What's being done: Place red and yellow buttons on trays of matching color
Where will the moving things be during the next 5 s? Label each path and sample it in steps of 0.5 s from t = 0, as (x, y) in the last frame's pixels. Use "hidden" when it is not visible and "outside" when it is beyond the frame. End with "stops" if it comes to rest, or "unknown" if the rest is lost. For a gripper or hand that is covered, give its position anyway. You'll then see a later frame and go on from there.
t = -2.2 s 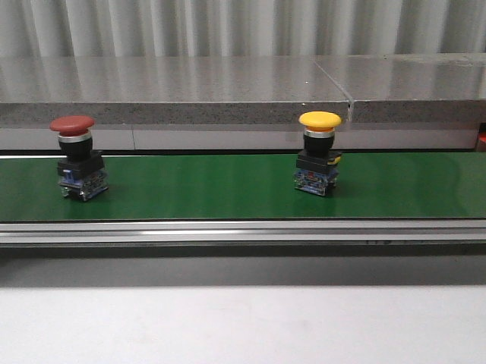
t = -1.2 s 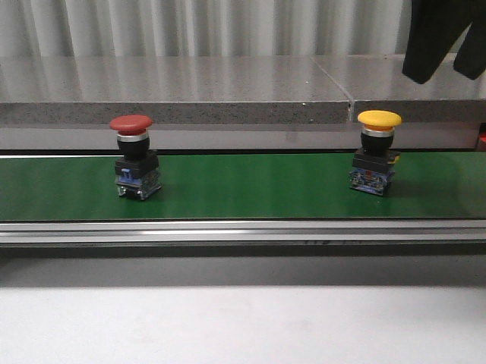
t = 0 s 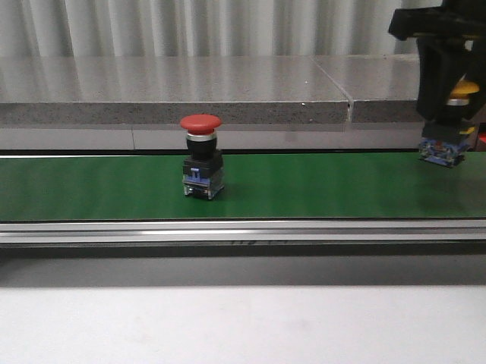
red mushroom push button: (202, 156) (229, 156) (258, 155) (286, 155) (314, 155) (342, 155) (371, 155) (400, 154) (432, 154) (459, 154) (484, 153)

